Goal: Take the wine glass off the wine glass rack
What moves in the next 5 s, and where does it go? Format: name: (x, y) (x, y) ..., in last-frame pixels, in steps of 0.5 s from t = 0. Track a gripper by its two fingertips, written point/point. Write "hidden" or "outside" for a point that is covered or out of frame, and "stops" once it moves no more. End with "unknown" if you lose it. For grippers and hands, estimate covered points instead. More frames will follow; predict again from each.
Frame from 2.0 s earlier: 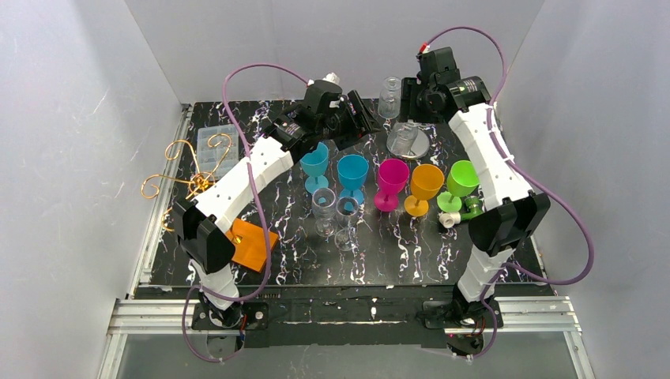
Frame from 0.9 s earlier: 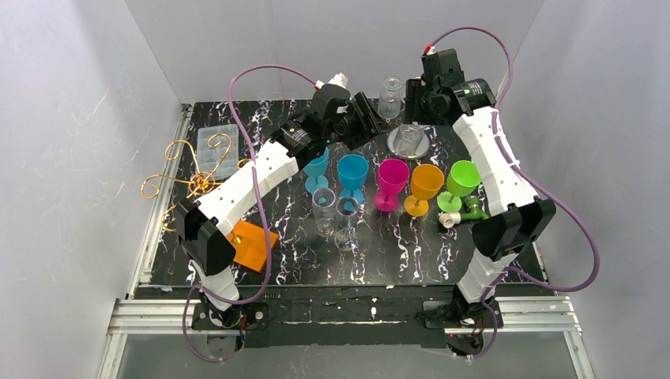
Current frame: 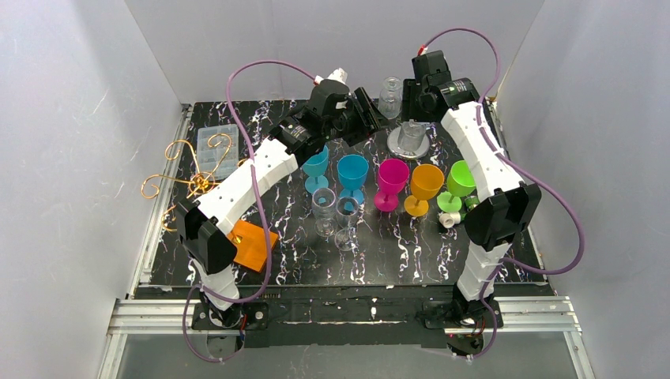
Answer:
robot's left gripper: (379, 129)/(393, 122) (384, 130)/(398, 123) (393, 122)/(405, 113) (389, 126)/(401, 118) (385, 128)/(400, 119) (379, 132)/(395, 124) (376, 131)/(393, 123) (374, 126)/(390, 118) stops
robot's right gripper: (408, 117)/(429, 118) (407, 115)/(428, 116) (402, 110)/(431, 114) (398, 109)/(427, 114) (406, 104)/(434, 110) (412, 117)/(431, 132) (418, 120)/(424, 138) (418, 113)/(423, 132) (417, 114)/(422, 130) (418, 118)/(420, 123) (417, 113)/(419, 124)

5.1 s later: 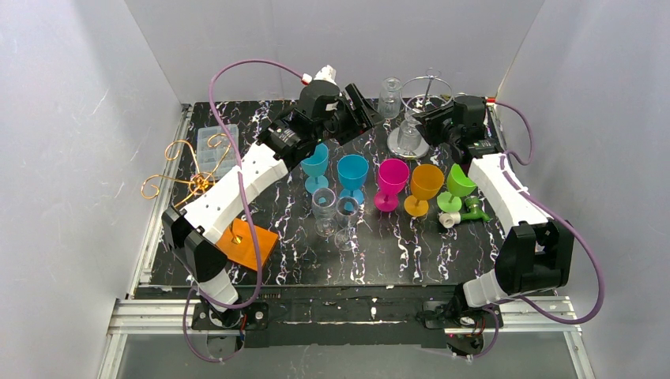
robot's left gripper: (370, 125)/(385, 117) (370, 125)/(385, 116) (370, 125)/(386, 116) (370, 127)/(385, 119) (370, 127)/(385, 118) (369, 127)/(384, 118) (368, 128)/(384, 120) (368, 128)/(384, 120) (367, 128)/(385, 119) (394, 117)/(423, 113) (406, 125)/(434, 126)
robot's right gripper: (417, 113)/(419, 124) (416, 115)/(416, 125) (416, 118)/(416, 122) (415, 118)/(415, 125) (415, 118)/(414, 125) (417, 120)/(417, 124) (416, 122)/(416, 122) (419, 116)/(419, 116) (422, 114)/(423, 126) (424, 102)/(432, 116) (430, 115)/(442, 125)

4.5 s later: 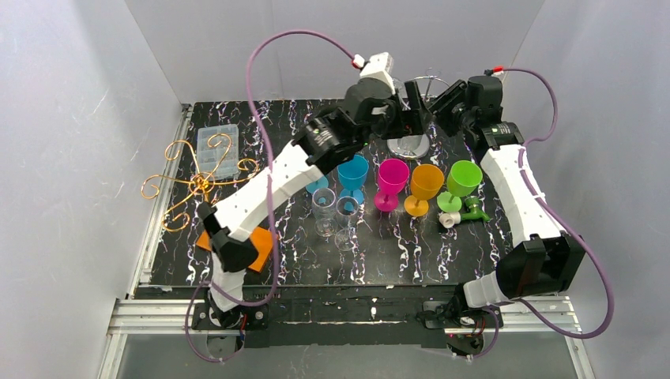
robot's left gripper: (402, 116)/(432, 114) (402, 121)/(428, 121) (400, 109)/(419, 107) (405, 109)/(416, 107) (408, 113)/(417, 111) (414, 113)/(417, 112) stops
robot's right gripper: (425, 104)/(435, 117) (431, 117)/(443, 126) (429, 119)/(439, 126) (426, 117)/(435, 122) (424, 114)/(434, 120) (423, 114)/(433, 120) stops

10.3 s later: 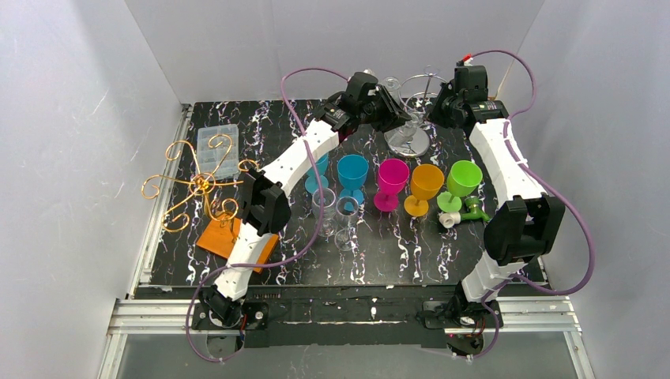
robot's left gripper: (411, 120)/(415, 117) (416, 117)/(417, 117) (414, 117)/(414, 116) (414, 115)/(414, 115) (413, 119)/(413, 119) (411, 119)/(412, 119) (416, 128)/(416, 128) (411, 133)/(412, 132) (407, 122)/(408, 122) (410, 119)/(411, 119) (422, 116)/(423, 116)
robot's right gripper: (425, 116)/(426, 117) (425, 116)/(426, 117) (426, 117)/(427, 117) (426, 114)/(427, 115) (424, 116)/(424, 116) (420, 112)/(424, 114) (419, 110)/(429, 114) (418, 110)/(429, 114) (411, 108)/(430, 116) (407, 105)/(428, 114) (413, 92)/(434, 102)

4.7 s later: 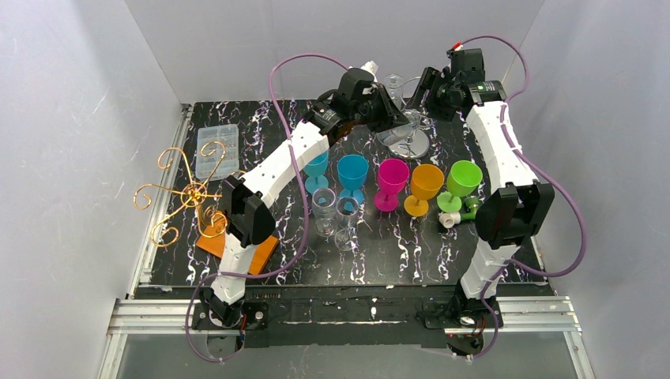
clear wine glass: (399, 128) (410, 129) (421, 131) (424, 134) (431, 144) (436, 151) (436, 152) (433, 149) (428, 141) (422, 133) (419, 128)
robot's left gripper: (411, 119)/(411, 119) (423, 116)/(423, 116) (429, 122)/(429, 122) (432, 126)/(432, 126) (443, 137)/(443, 137) (447, 145)/(447, 145) (446, 144)/(447, 144) (442, 159)/(442, 159) (431, 155)/(432, 155) (422, 126)/(422, 126) (422, 124)/(422, 124)
robot's right gripper: (408, 104)/(428, 114) (413, 92)/(435, 102) (418, 88)/(440, 99) (420, 92)/(442, 102) (432, 87)/(456, 98) (441, 102)/(467, 113) (439, 122)/(468, 134) (447, 130)/(480, 142) (447, 132)/(469, 146) (433, 128)/(442, 141) (437, 128)/(445, 142)

